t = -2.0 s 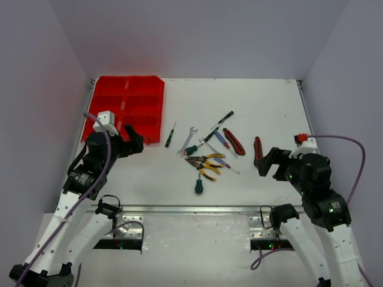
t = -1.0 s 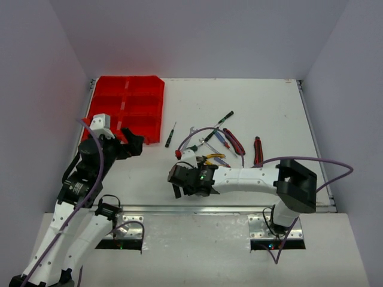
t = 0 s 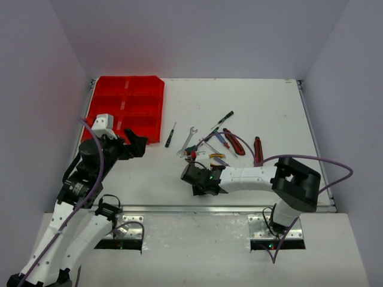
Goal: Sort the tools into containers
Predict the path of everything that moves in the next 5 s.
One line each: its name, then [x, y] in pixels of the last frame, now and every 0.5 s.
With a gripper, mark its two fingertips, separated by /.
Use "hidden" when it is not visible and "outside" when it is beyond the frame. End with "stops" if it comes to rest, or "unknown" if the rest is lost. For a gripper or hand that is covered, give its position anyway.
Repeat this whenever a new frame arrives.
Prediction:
stubby green screwdriver: hidden [189, 158] [187, 161] [185, 154] [171, 140] [143, 131] [139, 132] stops
robot's left gripper: [126, 138]/[147, 138] [172, 158]/[178, 161] [187, 157]/[189, 160] [189, 153]/[190, 154] [148, 108]/[152, 106] [127, 122]/[137, 115] [120, 119]/[138, 107] [105, 132]/[127, 125] [114, 136]/[136, 132] [117, 136]/[139, 132] [130, 136]/[150, 135]
robot's right gripper: [197, 189]/[203, 188] [189, 166]/[193, 162] [184, 171]/[187, 167] [181, 175]/[190, 159] [196, 171]/[212, 160] [207, 176]/[224, 166] [194, 158]/[213, 150] [184, 144]/[202, 144] [187, 142]/[197, 146] [190, 150]/[195, 152] [186, 148]/[192, 147]

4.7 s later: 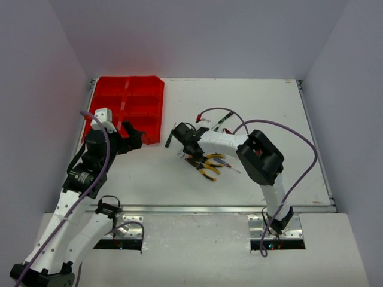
stubby green screwdriver: [139, 132] [139, 132] [139, 132] [139, 132] hidden [143, 133] [148, 133] stops
stubby green screwdriver with orange cap: hidden hidden [180, 158] [170, 146] [148, 128] [137, 128] stops
black-green precision screwdriver: [223, 120] [223, 120] [223, 120] [223, 120] [223, 120] [223, 120] [223, 120] hidden [223, 120] [224, 118] [223, 107]
robot's left gripper: [118, 136]/[140, 133] [156, 141]/[169, 141] [182, 149]/[184, 149] [180, 143]/[180, 143] [131, 117]/[131, 117] [130, 120]/[135, 115] [121, 115]/[136, 101] [112, 128]/[133, 123] [118, 140]/[138, 136] [120, 139]/[140, 135] [129, 136]/[148, 134]
robot's right gripper: [191, 150]/[196, 152] [179, 160]/[183, 157] [178, 165]/[180, 160] [175, 168]/[182, 152] [189, 163]/[203, 150] [202, 172]/[217, 159] [211, 153]/[230, 151] [214, 119]/[231, 128] [223, 117]/[232, 123] [230, 114]/[231, 114] [226, 103]/[227, 104]

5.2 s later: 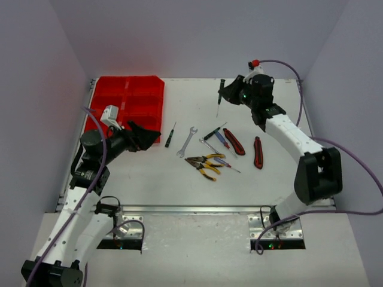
black-green precision screwdriver: [220, 97] [196, 142] [188, 152] [184, 139] [140, 108] [139, 100] [141, 107] hidden [141, 108] stops
black-green precision screwdriver: [171, 136] [171, 136] [171, 136] [171, 136] [171, 136] [171, 136] [171, 136] [171, 136] [171, 136] [173, 136] [177, 128]
robot's left gripper: [146, 132]/[160, 132] [177, 133]/[184, 137] [182, 134]/[182, 134] [173, 117]/[174, 117] [121, 96]/[122, 95] [126, 92]/[128, 89] [124, 88]/[136, 74] [176, 113]/[192, 115] [171, 132]/[182, 135] [175, 133]/[176, 133] [180, 122]/[180, 122]
robot's right gripper: [219, 91]/[220, 91] [192, 142]/[192, 142] [183, 147]/[183, 146] [184, 143]/[193, 137] [225, 141]/[241, 140] [227, 156]/[243, 155] [226, 157]/[242, 157] [224, 158]/[239, 160] [224, 163]/[238, 164] stops

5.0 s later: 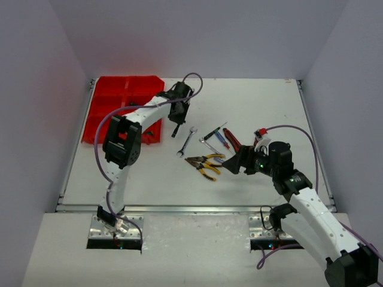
black-green precision screwdriver: [177, 127] [159, 116] [141, 105] [140, 108] [140, 108] [140, 108] [140, 108] [140, 108] [140, 108] [140, 108] hidden
black-green precision screwdriver: [214, 132] [214, 132] [214, 132] [214, 132] [214, 132] [214, 132] [213, 130] [209, 122] [180, 130] [177, 133] hidden
blue and red screwdriver: [224, 143] [224, 143] [224, 143] [224, 143] [224, 143] [225, 143] [229, 148] stops
robot's left gripper: [180, 122]/[180, 122] [160, 71]/[160, 71] [146, 94]/[147, 94] [134, 85]/[150, 95] [127, 85]/[138, 78] [127, 124]/[141, 119] [129, 136]/[145, 132] [138, 134]/[152, 131] [177, 130]/[187, 130] [185, 119]/[186, 119] [151, 74]/[152, 74]
robot's right gripper: [223, 164]/[236, 163] [223, 165]/[237, 163] [223, 166]/[236, 163] [221, 165]/[234, 162] [218, 135]/[234, 145] [202, 128]/[214, 136] [210, 136]/[210, 137] [201, 127]/[201, 127] [181, 145]/[181, 145] [179, 152]/[185, 144] [215, 162]/[230, 150]

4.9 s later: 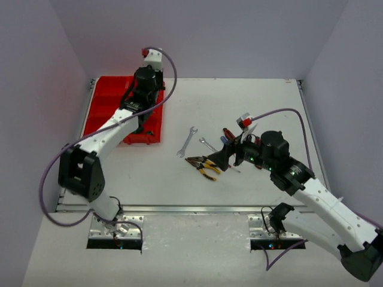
blue and red screwdriver: [230, 149] [230, 149] [230, 149] [230, 149] [230, 149] [230, 150] [221, 142] [211, 146] [206, 148] [170, 98] [140, 80]
robot's left gripper: [155, 71]/[156, 72] [133, 83]/[134, 83] [129, 87]/[146, 96] [121, 58]/[142, 51] [139, 129]/[156, 127] [143, 141]/[159, 141] [149, 141]/[164, 142] [196, 143]/[207, 143] [212, 131]/[214, 131] [168, 85]/[170, 84] [124, 71]/[125, 68]
robot's right gripper: [209, 157]/[223, 145] [226, 177]/[239, 165] [226, 178]/[240, 166] [223, 163]/[243, 160] [230, 153]/[234, 152] [230, 154]/[234, 153] [231, 152]/[231, 152] [209, 153]/[209, 153] [207, 157]/[207, 157] [211, 150]/[225, 143] [214, 165]/[228, 159]

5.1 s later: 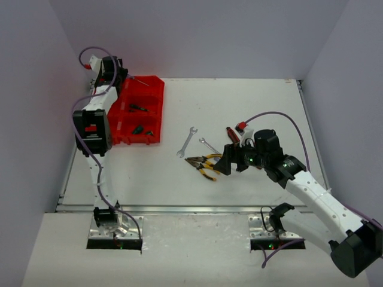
blue and red screwdriver: [135, 79] [141, 85] [142, 91] stops
blue and red screwdriver: [226, 164] [226, 164] [226, 164] [226, 165] [226, 168] [226, 170] [226, 170] [229, 171] [223, 167] [205, 163] [203, 161]
robot's left gripper: [123, 71]/[124, 69] [125, 72]/[132, 60] [119, 62]/[130, 47] [118, 97]/[132, 89] [132, 136]/[148, 131] [133, 138]/[149, 135] [133, 139]/[150, 136] [137, 141]/[153, 138] [183, 154]/[192, 154] [212, 143]/[213, 143] [207, 140]/[208, 140]
robot's right gripper: [214, 167]/[228, 160] [214, 167]/[228, 161] [215, 167]/[232, 164] [227, 161]/[231, 159] [226, 166]/[234, 163] [224, 169]/[232, 167] [225, 174]/[229, 173] [232, 177]/[233, 177] [219, 169]/[220, 169] [204, 165]/[205, 165] [202, 161]/[202, 161]

